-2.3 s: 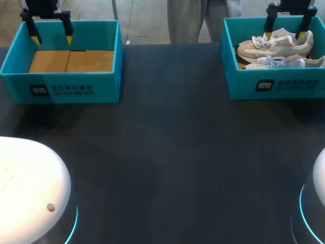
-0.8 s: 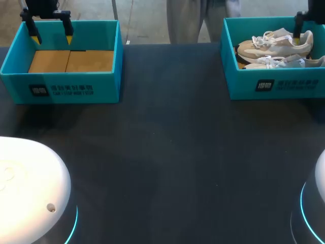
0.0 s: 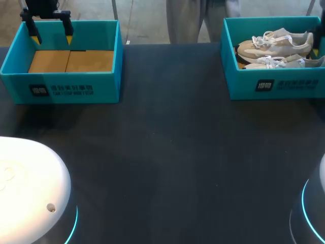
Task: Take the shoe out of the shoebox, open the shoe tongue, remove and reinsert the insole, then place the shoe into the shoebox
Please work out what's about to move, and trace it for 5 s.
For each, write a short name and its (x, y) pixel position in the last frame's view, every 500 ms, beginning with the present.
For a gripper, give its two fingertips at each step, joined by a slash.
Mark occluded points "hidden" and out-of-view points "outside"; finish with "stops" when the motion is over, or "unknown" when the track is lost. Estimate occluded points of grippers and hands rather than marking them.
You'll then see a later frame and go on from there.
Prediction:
beige sneaker with white laces: (285, 72) (285, 72) (285, 72) (285, 72) (286, 69) (287, 65) (290, 54) (293, 40) (289, 35) (276, 48) (263, 60)
robot's right gripper: (318, 56)/outside (322, 63)/outside (319, 68)/outside (318, 72)/outside (322, 74)/outside (324, 68)/outside outside outside outside outside (314, 54)/(318, 54)

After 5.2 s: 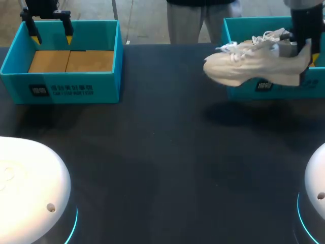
beige sneaker with white laces: (258, 66) (237, 93) (216, 121) (196, 139) (180, 140) (174, 148) (170, 156) (170, 160) stops
robot's right gripper: (306, 63)/(310, 62) (286, 89)/(290, 88) (268, 116)/(272, 115) (251, 131)/(255, 130) (234, 135)/(238, 134) (224, 141)/(228, 140) (218, 154)/(221, 153) (217, 158)/(221, 157) (209, 155)/(221, 153) (199, 151)/(215, 145) (196, 153)/(217, 133)

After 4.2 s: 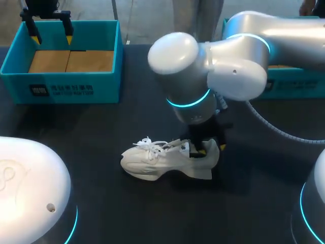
robot's right gripper: (206, 153)/(220, 150) (194, 153)/(215, 141) (201, 156)/(218, 133) (207, 157)/(218, 132) (218, 159)/(224, 134) (229, 157)/(233, 134) (229, 155)/(230, 131) (230, 157)/(231, 132) (231, 163)/(232, 137) (224, 170)/(226, 145) (215, 171)/(217, 147)

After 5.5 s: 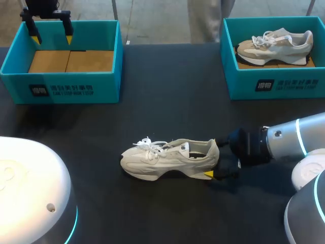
robot's left gripper: (42, 43)/(69, 43) (42, 43)/(69, 43) (42, 43)/(69, 43) (42, 43)/(69, 43) (42, 43)/(69, 43) (42, 43)/(69, 43) (44, 45)/(70, 44) (59, 51)/(86, 49) (77, 60)/(105, 58) (98, 73)/(126, 71) (111, 91)/(140, 91)
robot's right gripper: (206, 174)/(207, 151) (198, 175)/(199, 152) (197, 174)/(198, 154) (196, 169)/(195, 149) (194, 169)/(192, 149) stops

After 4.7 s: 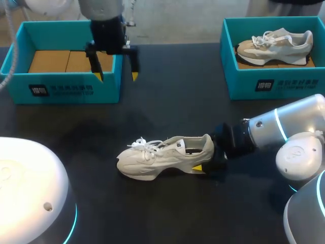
robot's left gripper: (104, 79)/(132, 79) (115, 99)/(145, 99) (129, 112)/(158, 114) (149, 122)/(177, 125) (155, 134)/(183, 139) (157, 136)/(185, 142) (162, 137)/(190, 142) (161, 141)/(188, 144) (163, 143)/(190, 148) (159, 145)/(186, 151) (150, 142)/(177, 147)

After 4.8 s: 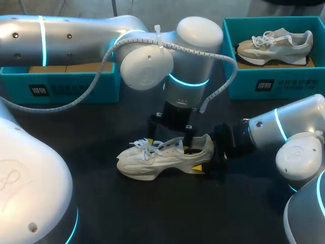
robot's left gripper: (153, 144)/(180, 149) (147, 141)/(174, 145) (156, 141)/(174, 142) (163, 142)/(164, 142) (141, 143)/(143, 143) (128, 153)/(130, 153) (126, 158)/(128, 158) (117, 157)/(139, 154) (120, 143)/(147, 142) (131, 128)/(152, 137) (154, 116)/(163, 124)

